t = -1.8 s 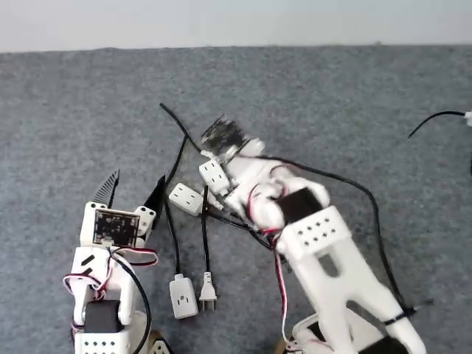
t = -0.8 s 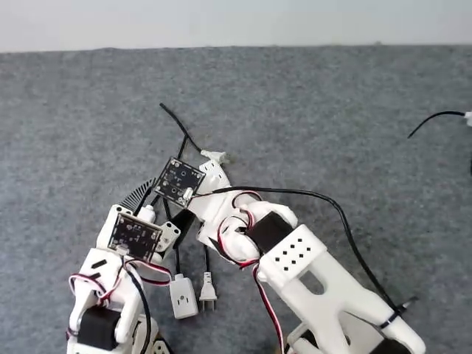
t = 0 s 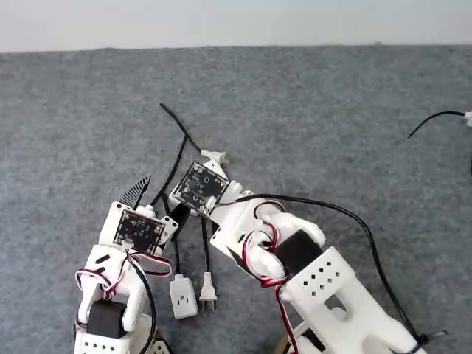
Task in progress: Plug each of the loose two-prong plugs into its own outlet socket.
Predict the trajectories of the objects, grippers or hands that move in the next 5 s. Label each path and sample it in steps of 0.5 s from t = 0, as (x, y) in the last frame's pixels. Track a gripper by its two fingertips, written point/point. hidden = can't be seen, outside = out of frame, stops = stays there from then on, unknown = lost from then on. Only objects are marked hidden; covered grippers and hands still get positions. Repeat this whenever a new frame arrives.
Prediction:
left gripper: (151, 175)/(195, 193) (157, 184)/(203, 208) (158, 184)/(204, 209) (161, 184)/(206, 210) (167, 182)/(209, 211) (166, 183)/(207, 209) (166, 183)/(206, 210) (167, 183)/(207, 212) (160, 182)/(202, 206) (152, 179)/(194, 197) (144, 177)/(187, 189)
right gripper: (204, 217)/(219, 198) (203, 218)/(218, 198) (203, 218)/(218, 198) (201, 219)/(216, 200) (200, 220)/(215, 201) (205, 217)/(219, 199) (209, 220)/(224, 202) (210, 225)/(225, 206) stops

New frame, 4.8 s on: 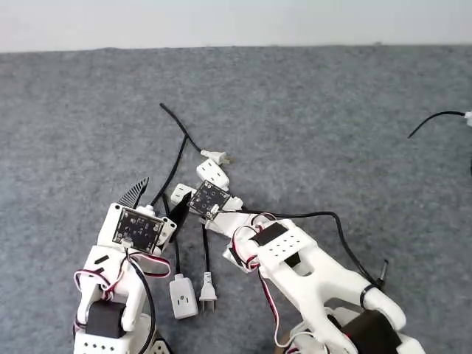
white outlet socket with black cord: (189, 200) (190, 200) (191, 201) (189, 202) (189, 202) (194, 199) (205, 193) hidden hidden hidden hidden
left gripper: (148, 177)/(191, 191) (137, 177)/(182, 187) (127, 176)/(173, 183) (121, 173)/(166, 179) (121, 173)/(165, 178) (125, 172)/(170, 179) (131, 172)/(176, 180) stops
right gripper: (210, 225)/(223, 208) (209, 225)/(222, 208) (207, 224)/(220, 209) (207, 222)/(217, 209) (207, 220)/(215, 211) (212, 215)/(217, 208) (222, 206)/(227, 200) (229, 198)/(234, 192) (228, 196)/(234, 190) stops

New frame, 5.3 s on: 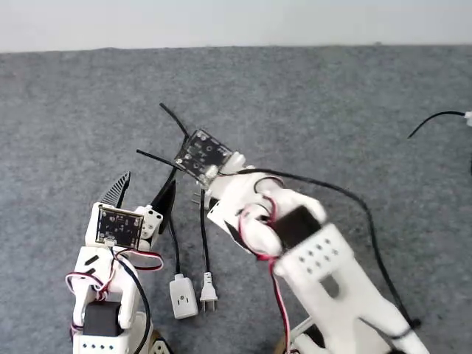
left gripper: (131, 171)/(176, 179) (139, 173)/(183, 184) (147, 175)/(191, 189) (142, 174)/(186, 187) (137, 174)/(182, 185) (137, 174)/(182, 185) (140, 174)/(185, 187) (144, 175)/(189, 189) (149, 177)/(194, 194) (141, 176)/(188, 192) (142, 177)/(189, 193)
right gripper: (220, 196)/(225, 190) (215, 197)/(220, 191) (210, 198)/(215, 192) stops

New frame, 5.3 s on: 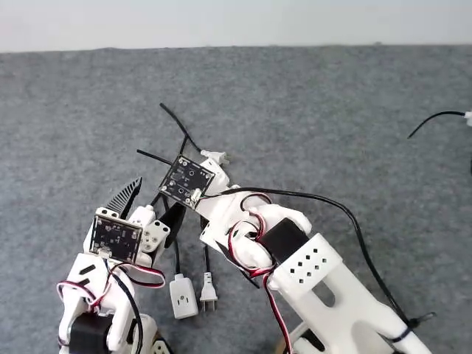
white two-prong plug with black cord: hidden hidden hidden hidden hidden hidden hidden (228, 162) (229, 158) (231, 151) (232, 144)
left gripper: (142, 177)/(189, 194) (158, 185)/(204, 209) (154, 181)/(199, 201) (149, 176)/(193, 192) (141, 173)/(183, 184) (129, 172)/(172, 179) (119, 170)/(162, 174) stops
right gripper: (210, 202)/(215, 196) (211, 203)/(216, 198) (216, 204)/(222, 198) (222, 204)/(227, 198) (224, 201)/(230, 195) (223, 195)/(229, 190) (224, 189)/(230, 184) (237, 179)/(243, 175) (245, 172)/(251, 167) (248, 166)/(254, 161) (250, 160)/(257, 155)

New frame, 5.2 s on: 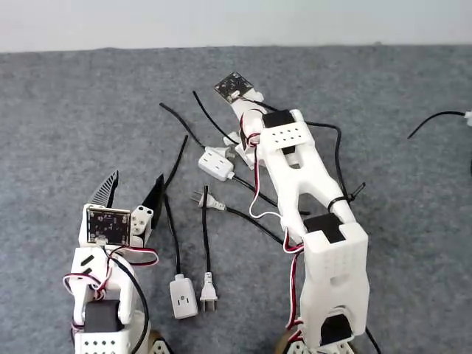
white outlet socket with black cord: hidden hidden hidden hidden hidden hidden hidden (248, 163) (245, 160) (243, 156) (243, 155)
white two-prong plug with black cord: (233, 140) (233, 140) (233, 140) (233, 142) (231, 143) (227, 140) (223, 137) (221, 134) (220, 133) stops
right gripper: (251, 157)/(258, 153) (251, 157)/(258, 153) (251, 157)/(258, 153) (251, 162)/(259, 158) (251, 166)/(259, 161) (249, 166)/(258, 160) (247, 166)/(258, 159) (247, 166)/(259, 158) (248, 162)/(262, 154) stops

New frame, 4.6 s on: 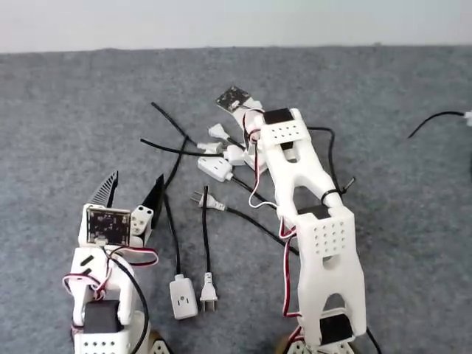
white two-prong plug with black cord: (218, 132) (221, 129) (233, 125) (251, 120) (266, 117) hidden hidden hidden hidden hidden (266, 117)
left gripper: (118, 171)/(163, 174) (118, 170)/(163, 174) (118, 169)/(163, 173) (118, 169)/(163, 173) (118, 168)/(163, 173) (118, 167)/(163, 170) (122, 172)/(167, 175) (122, 176)/(166, 181) (120, 178)/(164, 181) (109, 180)/(153, 177) (74, 181)/(115, 164)
right gripper: (249, 159)/(262, 150) (245, 161)/(259, 153) (256, 160)/(269, 153) (276, 157)/(289, 153) (283, 155)/(297, 153) (249, 159)/(264, 153) (249, 160)/(264, 154) (249, 162)/(264, 156) (249, 165)/(264, 159) (242, 170)/(256, 162) (211, 180)/(223, 167)

